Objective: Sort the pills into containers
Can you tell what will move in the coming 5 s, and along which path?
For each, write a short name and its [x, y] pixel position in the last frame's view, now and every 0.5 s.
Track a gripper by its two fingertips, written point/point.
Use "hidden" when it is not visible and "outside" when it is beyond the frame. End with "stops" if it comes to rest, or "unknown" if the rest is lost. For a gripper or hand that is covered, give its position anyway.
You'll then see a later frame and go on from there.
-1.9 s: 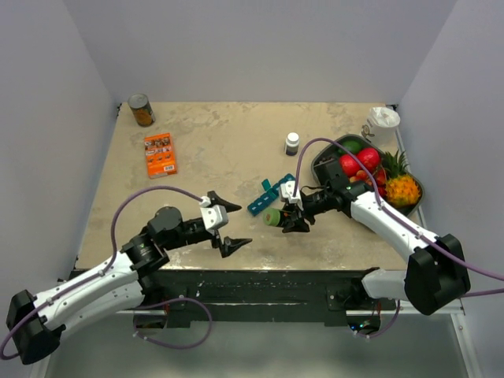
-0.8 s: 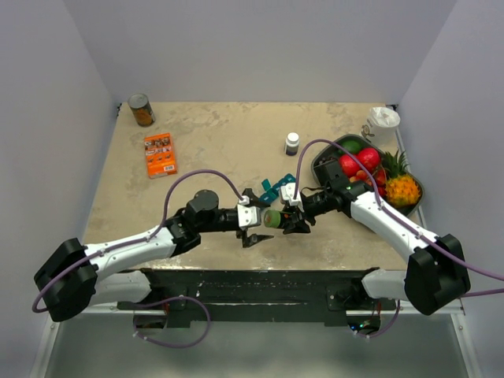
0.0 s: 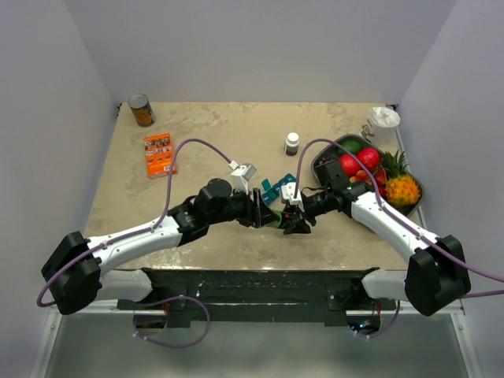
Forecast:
robot's left gripper: [269, 215]/[279, 218] [259, 216]/[277, 214] [245, 213]/[255, 243] [261, 211]/[266, 241] [274, 206]/[277, 229] [274, 212]/[282, 221] [269, 224]/[284, 225] [251, 215]/[260, 242] [270, 204]/[274, 234] [277, 211]/[279, 223] [268, 213]/[276, 214]

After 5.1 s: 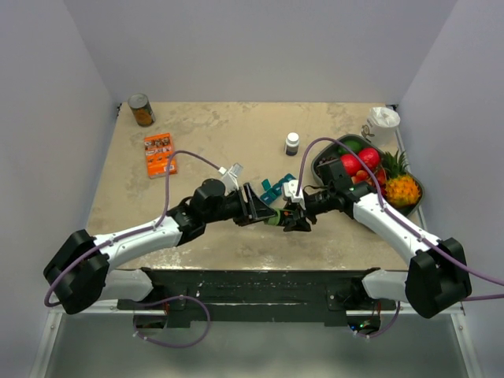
green pill bottle: [287, 217] [288, 216] [287, 216] [287, 216] [287, 216] [287, 216] [288, 215] [297, 188] [320, 130] [326, 115] [310, 153]
green bottle cap: [271, 217] [265, 218] [251, 220] [229, 220] [206, 224] [201, 219] [201, 217] [202, 218] [202, 218] [202, 218] hidden
robot's left gripper: [268, 217]/[276, 213] [265, 220]/[272, 211] [250, 222]/[255, 213] [226, 218]/[232, 209] [201, 227]/[210, 218] [192, 221]/[203, 213] [191, 219]/[207, 208] [188, 212]/[207, 204] [197, 192]/[217, 200] [201, 190]/[220, 203] [206, 190]/[223, 207]
robot's right gripper: [284, 228]/[282, 213] [284, 228]/[282, 212] [285, 226]/[283, 211] [285, 226]/[283, 211] [285, 226]/[283, 211] [285, 226]/[283, 211] [285, 226]/[283, 210] [287, 220]/[287, 205] [314, 103]/[326, 90] [307, 125]/[314, 107] [304, 154]/[311, 139]

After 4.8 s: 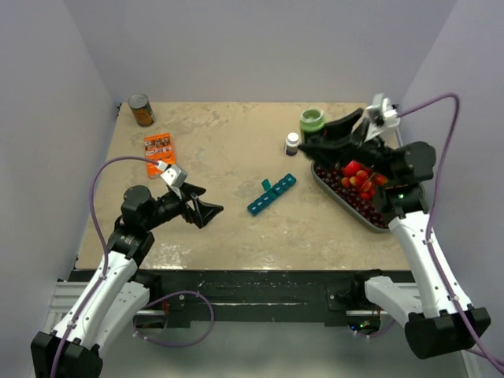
green pill bottle: [314, 133] [304, 176] [310, 192] [312, 191] [315, 188] [315, 188] [315, 190] [312, 196] [305, 206] [288, 205] [274, 205]
teal weekly pill organizer: [272, 195] [272, 195] [272, 195] [272, 195] [271, 195] [268, 199] [259, 205] [250, 209] stops
robot's left gripper: [205, 190]/[222, 206] [213, 193]/[228, 211] [235, 207]/[250, 226] [245, 203]/[261, 221] [254, 196]/[266, 208] [254, 203]/[262, 211] [238, 215]/[246, 223] [227, 217]/[238, 228] [215, 194]/[238, 212] [184, 182]/[211, 195] [178, 181]/[206, 193]
robot's right gripper: [304, 139]/[311, 124] [295, 186]/[299, 171] [304, 205]/[309, 190] [305, 201]/[309, 189] [308, 199]/[312, 186] [308, 199]/[312, 186] [308, 199]/[312, 186] [309, 204]/[313, 191] [302, 216]/[305, 201] [287, 216]/[287, 201] [275, 217]/[275, 204]

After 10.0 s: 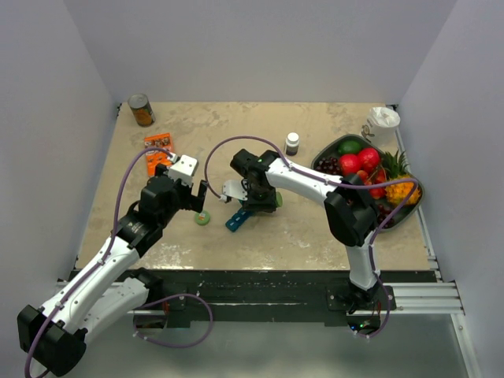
robot's left gripper: [176, 179]/[204, 190] [174, 178]/[202, 188] [166, 177]/[195, 185] [160, 176]/[190, 183] stops

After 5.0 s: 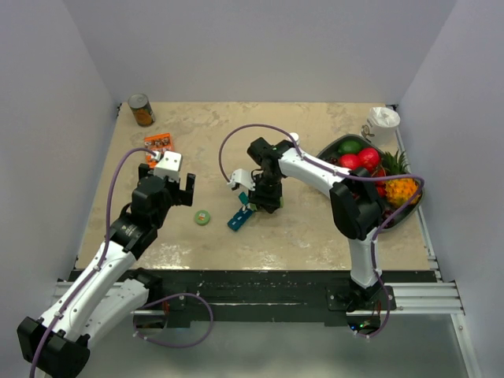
green pill bottle: [266, 203] [267, 202] [267, 200] [267, 197] [268, 191] [272, 189] [274, 189] [274, 191] [275, 195] stops
robot's left gripper: [159, 176]/[189, 182] [159, 176]/[189, 183] [160, 176]/[190, 183] [162, 176]/[192, 183] [178, 178]/[204, 186] [206, 195]/[216, 198] [217, 210]/[222, 211] [227, 201]/[230, 202] [224, 188]/[234, 192] [182, 165]/[209, 177] [192, 149]/[219, 162]
robot's right gripper: [271, 211]/[271, 198] [272, 211]/[272, 199] [272, 209]/[272, 197] [270, 210]/[270, 198] [267, 202]/[266, 189] [272, 203]/[271, 190] [273, 202]/[272, 188] [273, 203]/[272, 189] [273, 208]/[270, 194] stops

